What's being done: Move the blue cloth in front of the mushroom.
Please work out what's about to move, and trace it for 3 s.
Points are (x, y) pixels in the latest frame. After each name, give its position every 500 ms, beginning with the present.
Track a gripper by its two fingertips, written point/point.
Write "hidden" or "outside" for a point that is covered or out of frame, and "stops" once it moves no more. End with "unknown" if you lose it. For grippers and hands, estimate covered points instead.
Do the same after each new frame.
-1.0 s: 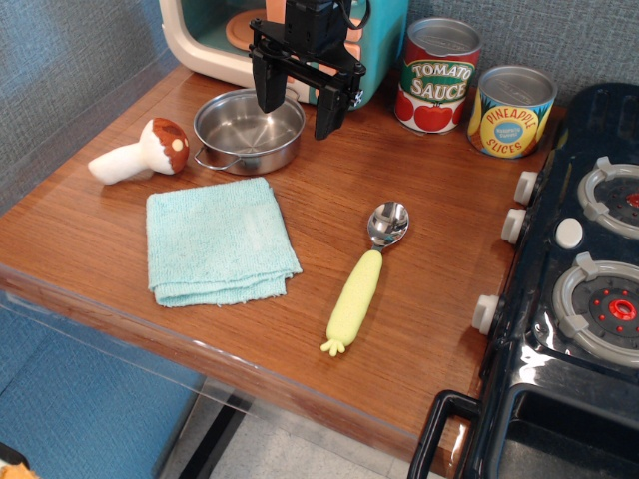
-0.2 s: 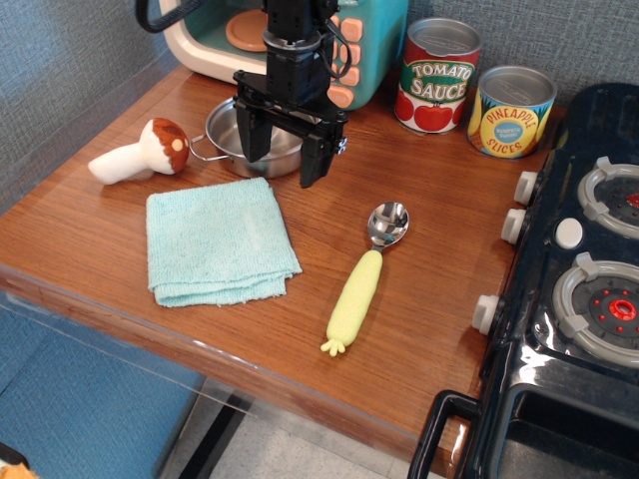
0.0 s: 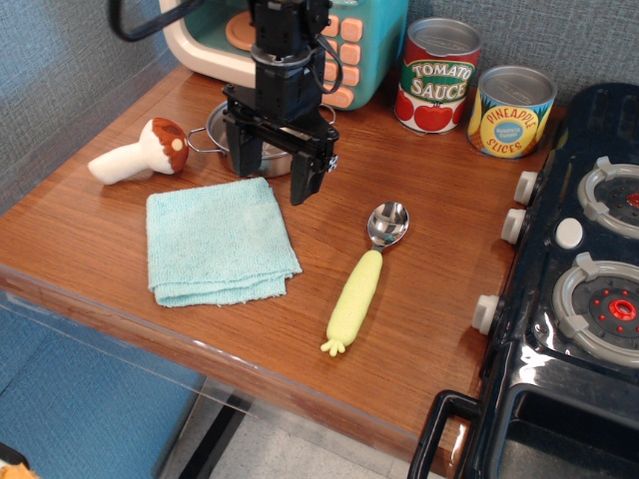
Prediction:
light blue folded cloth: (219, 242) (219, 241) (216, 233) (165, 233) (88, 242) (95, 244) (97, 244)
toy mushroom: (143, 154) (143, 154) (143, 154) (137, 151) (128, 146) stops
black robot gripper: (245, 176)/(298, 204) (199, 223)/(251, 256) (192, 224)/(239, 256) (137, 226)/(182, 259) (53, 241)/(99, 274) (74, 196)/(123, 234) (78, 188)/(128, 226)

